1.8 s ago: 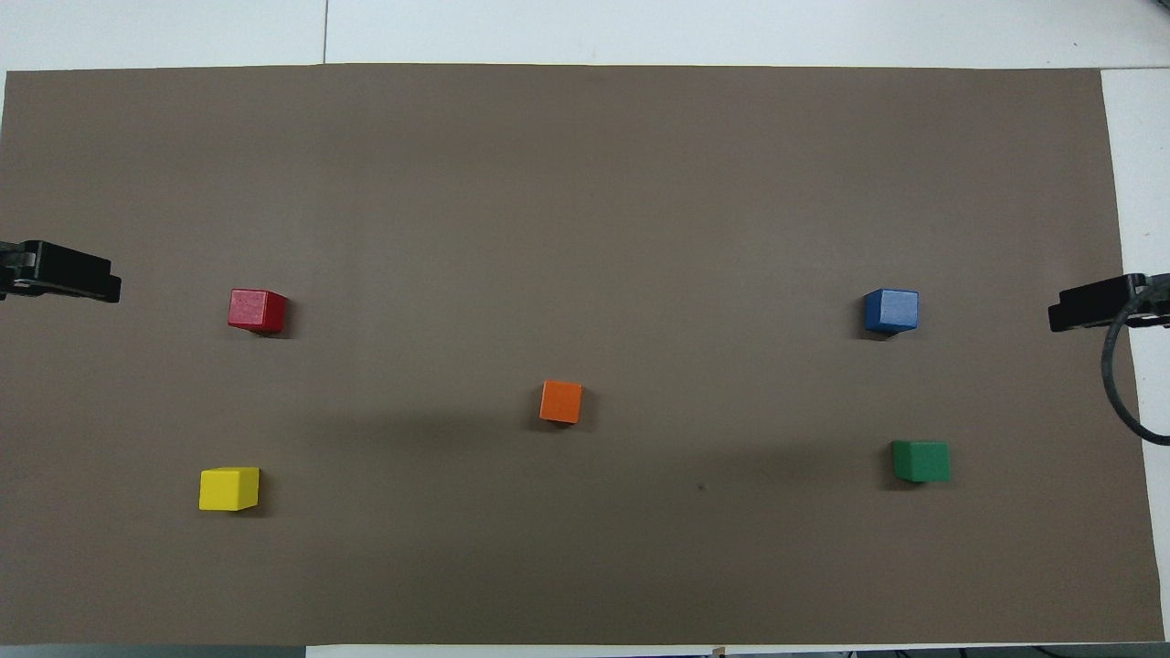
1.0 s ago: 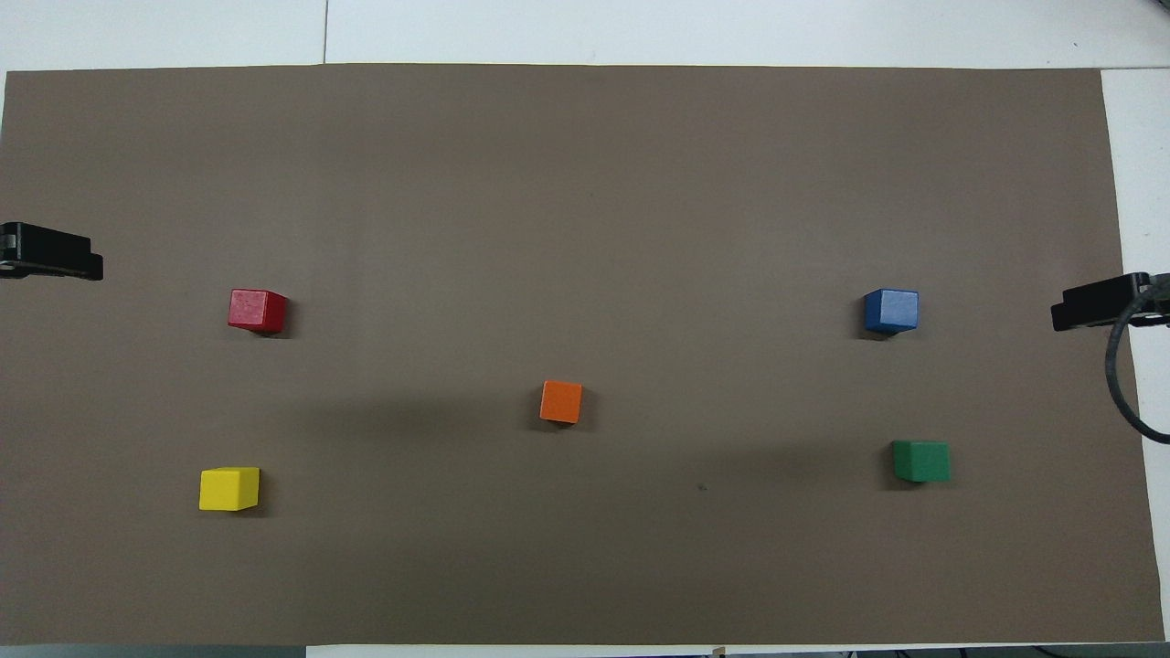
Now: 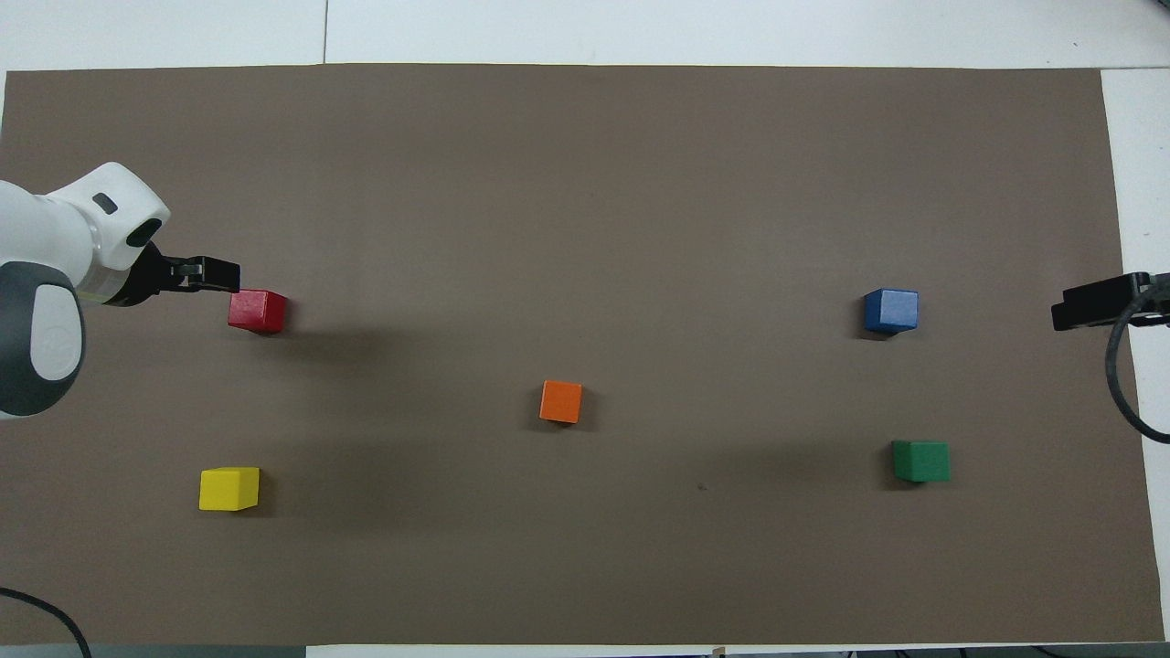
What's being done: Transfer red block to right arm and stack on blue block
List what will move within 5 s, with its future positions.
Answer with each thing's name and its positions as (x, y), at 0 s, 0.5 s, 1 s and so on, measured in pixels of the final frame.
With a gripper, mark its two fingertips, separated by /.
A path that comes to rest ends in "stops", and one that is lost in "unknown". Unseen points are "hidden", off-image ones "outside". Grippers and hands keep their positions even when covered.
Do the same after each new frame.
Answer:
red block: (258, 311) (258, 311) (261, 308) (282, 301) (363, 318) (444, 343) (545, 345) (564, 347) (573, 355) stops
robot's left gripper: (249, 283)/(177, 285) (273, 300)/(207, 302) (283, 307)/(233, 308) (298, 281)/(263, 296) (385, 290)/(355, 330) (507, 319)/(491, 375) (565, 304)/(561, 361) (568, 312)/(569, 368) (580, 325)/(583, 381) stops
robot's right gripper: (1168, 314)/(1062, 317) (1121, 319)/(1024, 324) (942, 332)/(890, 334) (810, 319)/(794, 313) (711, 329)/(727, 328) (623, 331)/(663, 328) (589, 362)/(640, 365) (555, 369)/(615, 372) (558, 348)/(618, 351) (548, 356)/(594, 358) (549, 355)/(585, 357)

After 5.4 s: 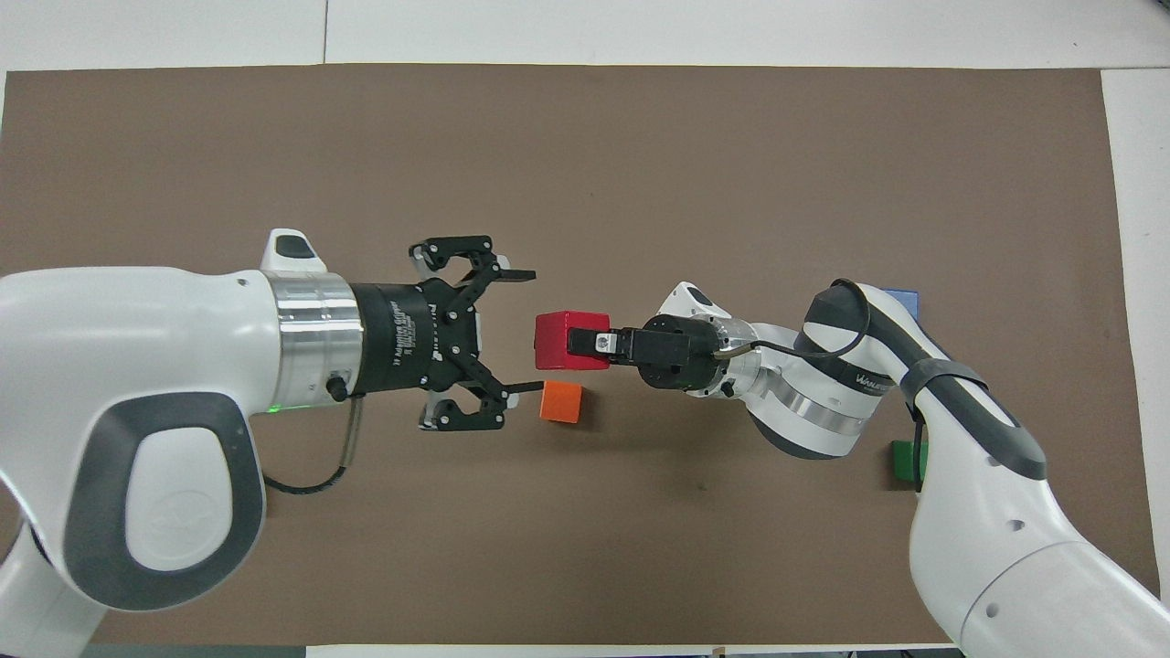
red block: (572, 340) (606, 327) (718, 326) (833, 314) (892, 298) (903, 302) (908, 307) (915, 310) stops
robot's left gripper: (530, 277)/(539, 378) (344, 236)/(332, 328) (225, 230)/(179, 298) (175, 248)/(85, 273) (154, 311)/(52, 322) (145, 308)/(44, 321) (135, 296)/(31, 306) stops
robot's right gripper: (544, 340)/(576, 341) (571, 322)/(579, 321) (709, 333)/(695, 341) (849, 313)/(814, 325) (912, 291)/(869, 295) (928, 296)/(887, 298) (929, 304)/(888, 306) (937, 308)/(896, 309) (941, 308)/(894, 308) (972, 298)/(901, 298) (1027, 268)/(944, 272)

